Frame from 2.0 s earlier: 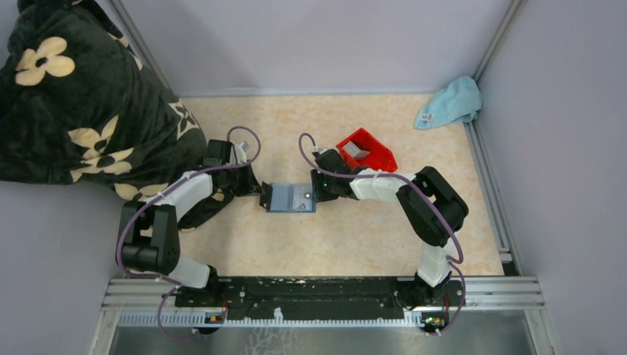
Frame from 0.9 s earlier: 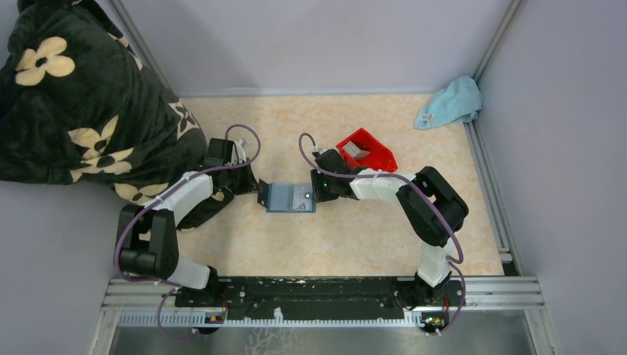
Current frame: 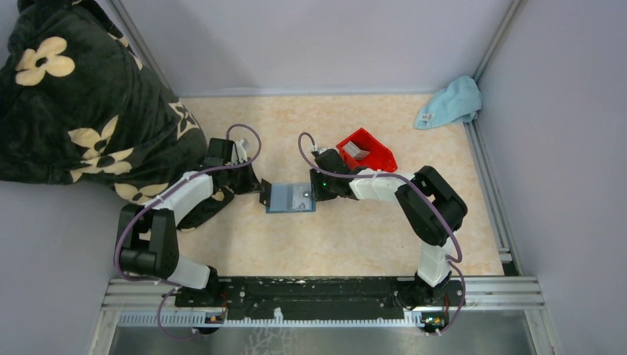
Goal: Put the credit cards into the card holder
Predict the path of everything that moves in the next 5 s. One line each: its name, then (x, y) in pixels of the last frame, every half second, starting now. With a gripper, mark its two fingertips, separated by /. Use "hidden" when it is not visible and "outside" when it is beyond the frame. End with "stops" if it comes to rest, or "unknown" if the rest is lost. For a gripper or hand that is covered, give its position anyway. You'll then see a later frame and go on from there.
black credit card: (265, 193) (266, 194) (270, 195) (281, 195) (287, 195) (290, 194) (297, 192) (304, 193) stops
robot's left gripper: (264, 189)/(264, 189) (265, 191)/(265, 191) (268, 192)/(268, 192) (281, 193)/(281, 193) (281, 191)/(281, 191) (288, 192)/(288, 192) (300, 188)/(300, 188) stops
robot's right gripper: (312, 198)/(317, 197) (312, 198)/(317, 197) (311, 197)/(317, 196) (311, 197)/(317, 196) (321, 195)/(327, 194) (325, 195)/(331, 194) (326, 196)/(332, 195) (333, 197)/(339, 196) (332, 189)/(339, 187) (323, 194)/(333, 191) (323, 195)/(334, 191)

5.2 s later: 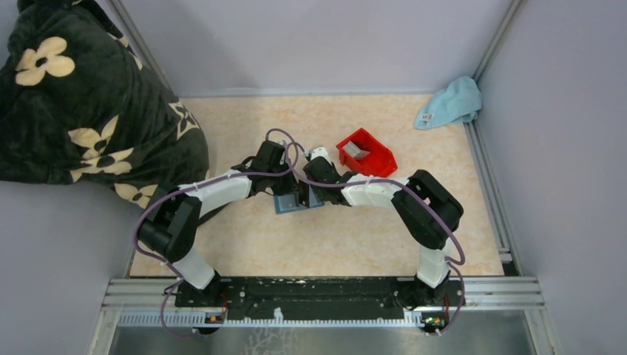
robot's left gripper: (301, 190)/(301, 190) (302, 190)/(302, 190) (303, 189)/(303, 189) (304, 189)/(304, 189) (304, 189)/(304, 189) (304, 187)/(304, 187) (303, 175)/(303, 175) (293, 192)/(293, 192) stops
robot's right gripper: (321, 192)/(331, 187) (326, 184)/(337, 180) (324, 179)/(334, 175) (314, 182)/(315, 182) (310, 189)/(311, 189) (311, 189)/(311, 189) stops

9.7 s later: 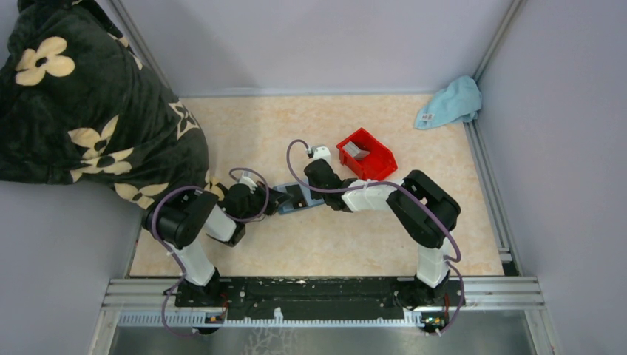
black credit card: (297, 196) (299, 197) (301, 196) (304, 195) (307, 196) (310, 196) (314, 194) (315, 194) (315, 194) (313, 196) (309, 198)
robot's left gripper: (293, 195)/(293, 195) (295, 197)/(295, 197) (294, 194)/(294, 194) (301, 192)/(301, 192) (306, 193)/(306, 193) (307, 195)/(308, 193) (309, 193)/(311, 191) (310, 192)/(312, 191) (313, 192)/(316, 190) (317, 191)/(320, 189) (312, 196)/(314, 195)
robot's right gripper: (315, 187)/(316, 187) (316, 186)/(316, 186) (316, 186)/(316, 186) (317, 186)/(318, 186) (318, 186)/(319, 186) (325, 189)/(330, 188) (332, 189)/(334, 189) (338, 190)/(338, 190) (337, 191)/(337, 191) stops

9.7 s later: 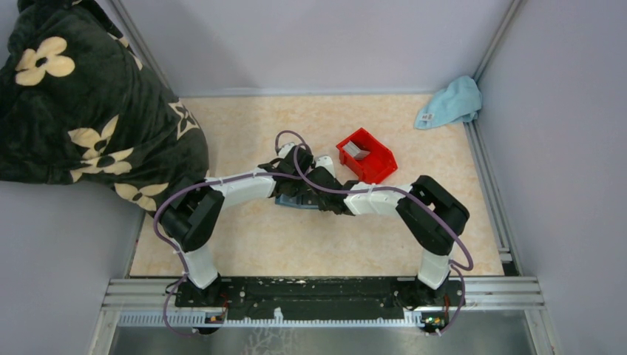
robot's left gripper: (303, 192)/(312, 189) (305, 192)/(311, 190) (306, 191)/(310, 190) (304, 192)/(312, 190) (301, 189)/(311, 187) (293, 189)/(304, 186) (281, 197)/(293, 193) (277, 193)/(290, 187) stops
robot's right gripper: (324, 201)/(325, 200) (324, 201)/(326, 200) (325, 200)/(326, 200) (324, 200)/(326, 199) (321, 198)/(324, 197) (320, 196)/(325, 194) (324, 162)/(339, 157) (346, 134)/(363, 131) (351, 143)/(366, 141) (350, 145)/(363, 144) (350, 144)/(357, 144)

